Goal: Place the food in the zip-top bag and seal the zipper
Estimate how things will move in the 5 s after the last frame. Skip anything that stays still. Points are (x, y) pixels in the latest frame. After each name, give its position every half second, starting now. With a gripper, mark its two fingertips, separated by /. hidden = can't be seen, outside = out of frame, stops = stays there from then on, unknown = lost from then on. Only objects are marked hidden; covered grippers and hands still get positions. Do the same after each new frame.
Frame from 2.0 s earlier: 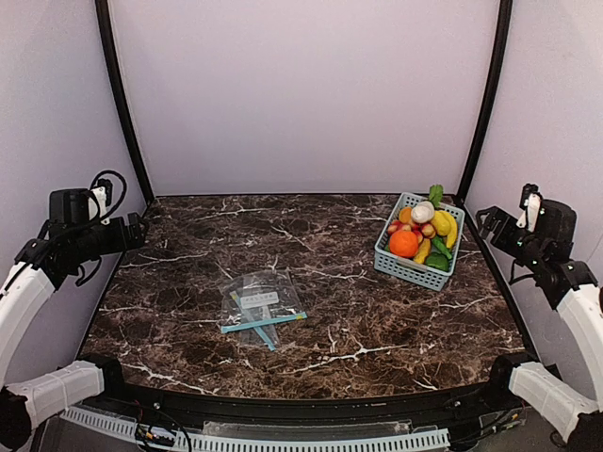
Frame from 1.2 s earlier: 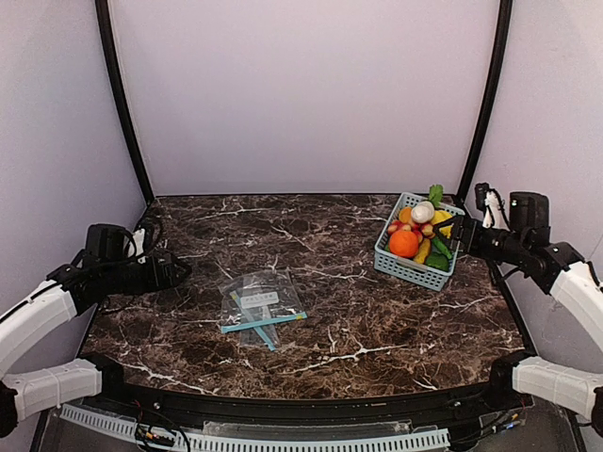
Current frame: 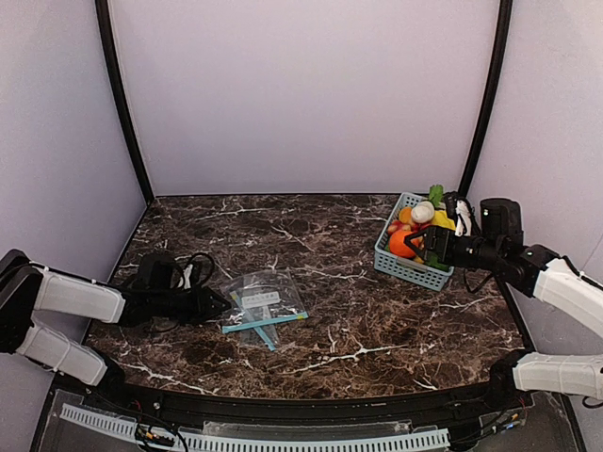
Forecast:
clear zip-top bag with blue zipper: (263, 300) (264, 300) (260, 295) (251, 280) (242, 268) (237, 267) (236, 267) (233, 267) (243, 263) (281, 253) (291, 250)
left gripper: (232, 303)/(229, 308) (232, 309)/(230, 312) (232, 302)/(231, 305) (231, 279)/(230, 282) (229, 260)/(228, 264) (223, 255)/(222, 258) (223, 257)/(222, 260) (223, 258)/(222, 261) (223, 259)/(222, 262) (223, 267)/(222, 271) (245, 286)/(244, 292)
right gripper: (404, 239)/(422, 257) (404, 239)/(422, 257) (400, 241)/(416, 257) (390, 246)/(400, 256) (365, 255)/(370, 261) (290, 277)/(295, 283) (231, 285)/(236, 292) (232, 282)/(237, 291) (244, 272)/(247, 277) (284, 249)/(284, 254) (298, 237)/(298, 242)

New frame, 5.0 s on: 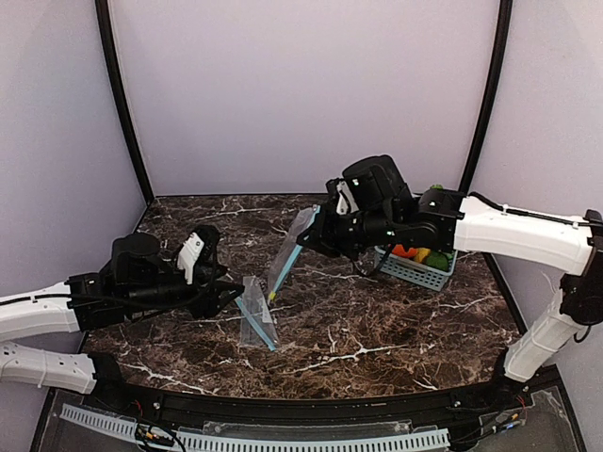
clear zip-top bag with blue zipper: (290, 250) (297, 248) (301, 247) (302, 249) (304, 250) (320, 256) (338, 299) (344, 330) (343, 341) (342, 344) (336, 334)
left gripper: (244, 286)/(242, 292) (256, 276)/(271, 297) (260, 277)/(273, 294) (267, 278)/(273, 290) (274, 279)/(274, 286) (280, 279)/(279, 283) (282, 300)/(281, 304) (283, 321)/(282, 325) (283, 328)/(282, 331) (283, 329)/(282, 333) (277, 304)/(278, 317)
right gripper: (298, 237)/(298, 242) (305, 232)/(306, 235) (307, 230)/(308, 234) (309, 229)/(310, 233) (310, 228)/(311, 232) (327, 223)/(340, 232) (355, 216)/(376, 238) (337, 271)/(376, 283) (325, 309)/(370, 312) (326, 324)/(370, 322) (326, 311)/(350, 312)

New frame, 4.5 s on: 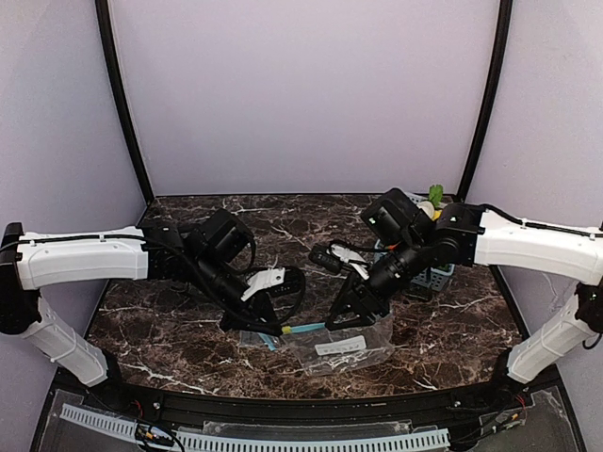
clear zip-top bag with blue zipper: (342, 344) (335, 333) (329, 323) (319, 313) (309, 303) (306, 301) (304, 302) (305, 306) (305, 315) stops
left gripper: (283, 330)/(282, 333) (277, 302)/(278, 316) (271, 274)/(274, 300) (265, 264)/(272, 288) (258, 253)/(270, 277) (258, 253)/(270, 275) (268, 265)/(270, 273) (273, 274)/(273, 278) (276, 284)/(276, 288) (277, 289)/(276, 293) (277, 292)/(276, 296)
right gripper: (326, 325)/(370, 323) (326, 310)/(349, 312) (326, 296)/(328, 301) (318, 286)/(319, 290) (310, 275)/(311, 280) (308, 273)/(309, 278) (310, 271)/(311, 276) (303, 273)/(303, 280) (287, 274)/(288, 281) (280, 276)/(280, 283) (273, 278)/(274, 284)

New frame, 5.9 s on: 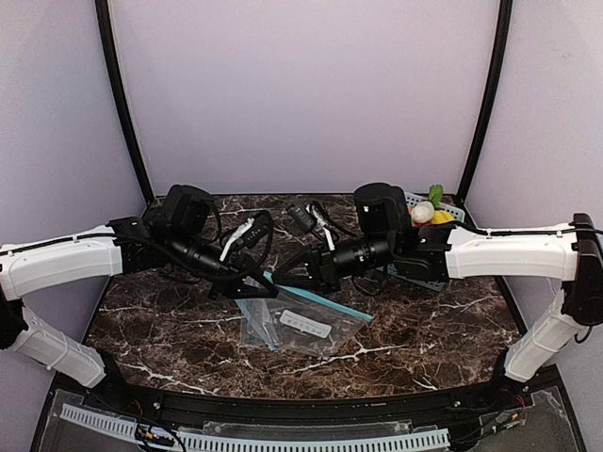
clear zip-top bag with blue zipper: (306, 316) (306, 313) (305, 310) (303, 306) (301, 302) (297, 302) (292, 302) (295, 307) (300, 313) (301, 317) (300, 318)
left gripper: (279, 291)/(278, 295) (279, 288)/(278, 292) (279, 285)/(278, 289) (278, 282)/(277, 286) (277, 279)/(276, 283) (276, 277)/(275, 281) (275, 275)/(274, 279) (273, 273)/(273, 281) (271, 270)/(272, 285) (273, 274)/(273, 284) (276, 279)/(274, 282)

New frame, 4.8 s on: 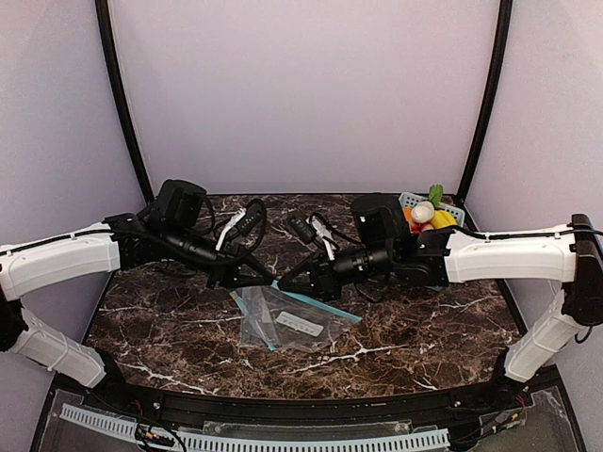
clear zip-top bag with blue zipper: (300, 318) (297, 315) (294, 312) (289, 309) (282, 303) (273, 298) (264, 291) (257, 284) (250, 279) (259, 281) (270, 287)
left gripper: (276, 279)/(274, 282) (271, 273)/(270, 277) (267, 268)/(266, 271) (264, 262)/(263, 266) (259, 255)/(259, 259) (253, 247)/(252, 251) (245, 240)/(244, 244) (238, 234)/(237, 238) (232, 230)/(231, 234) (239, 233)/(238, 237) (248, 240)/(247, 244)
right gripper: (278, 282)/(279, 287) (278, 280)/(279, 285) (278, 278)/(279, 282) (279, 278)/(280, 282) (280, 279)/(281, 284) (281, 281)/(281, 286) (282, 283)/(283, 288) (283, 284)/(284, 289) (284, 286)/(285, 291) (286, 289)/(286, 293) (288, 290)/(290, 295)

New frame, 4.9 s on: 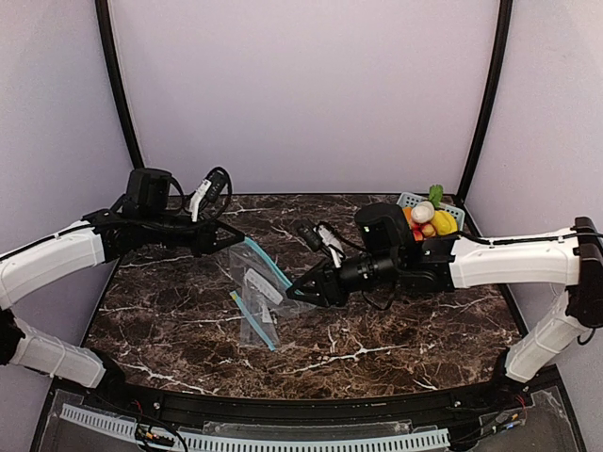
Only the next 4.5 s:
clear zip-top bag with blue zipper: (267, 282) (291, 312) (291, 314) stops
left gripper: (245, 235)/(244, 239) (266, 268)/(265, 272) (266, 272)/(265, 275) stops
right gripper: (286, 291)/(287, 296) (301, 283)/(309, 290) (312, 297)/(319, 302) (311, 301)/(315, 306) (310, 299)/(314, 304) (308, 297)/(314, 303) stops

